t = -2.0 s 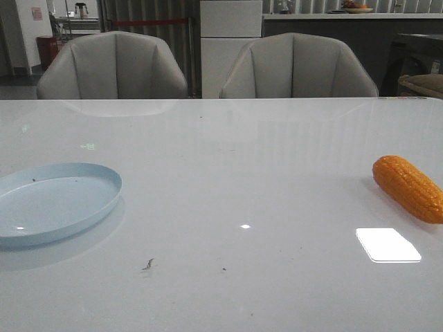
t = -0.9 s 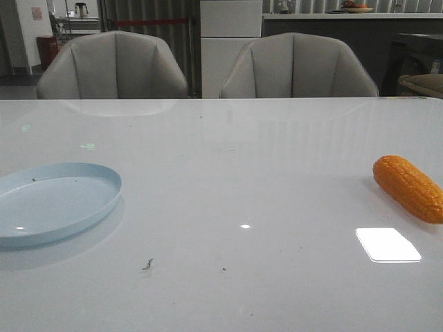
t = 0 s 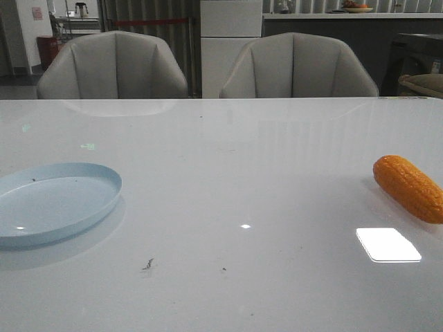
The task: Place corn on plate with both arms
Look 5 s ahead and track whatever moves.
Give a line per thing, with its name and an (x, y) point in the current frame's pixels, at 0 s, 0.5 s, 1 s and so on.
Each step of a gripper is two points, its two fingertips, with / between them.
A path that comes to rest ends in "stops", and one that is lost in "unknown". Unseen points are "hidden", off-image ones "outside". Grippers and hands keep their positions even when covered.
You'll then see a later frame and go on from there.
light blue plate: (43, 204) (43, 204) (43, 204) (43, 204) (43, 204) (45, 200) (58, 174) (147, 170) (220, 180) (232, 218) (225, 218)
robot's left gripper: outside outside outside outside outside outside outside (83, 113)/(91, 110) (161, 184)/(170, 182) (155, 215)/(169, 215) (163, 154)/(195, 154)

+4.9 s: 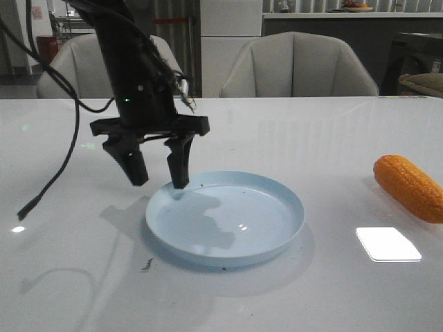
orange corn cob: (410, 190) (410, 190) (410, 190) (410, 190) (410, 190) (411, 190) (409, 181) (380, 176) (318, 189) (256, 203) (235, 206)
robot's left gripper: (149, 191)/(182, 192) outside outside outside outside outside outside outside outside outside outside
robot's right gripper: outside outside outside outside (405, 119)/outside (398, 169)/(438, 168) (395, 198)/(442, 197) (355, 129)/(387, 127) (243, 140)/(273, 134) (207, 210)/(241, 198) (202, 146)/(239, 135)

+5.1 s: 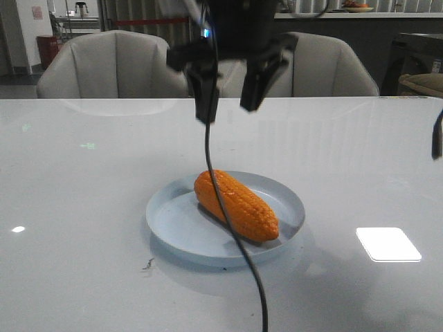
robot's right gripper: (202, 108)/(240, 101) outside outside outside outside outside outside outside outside outside outside

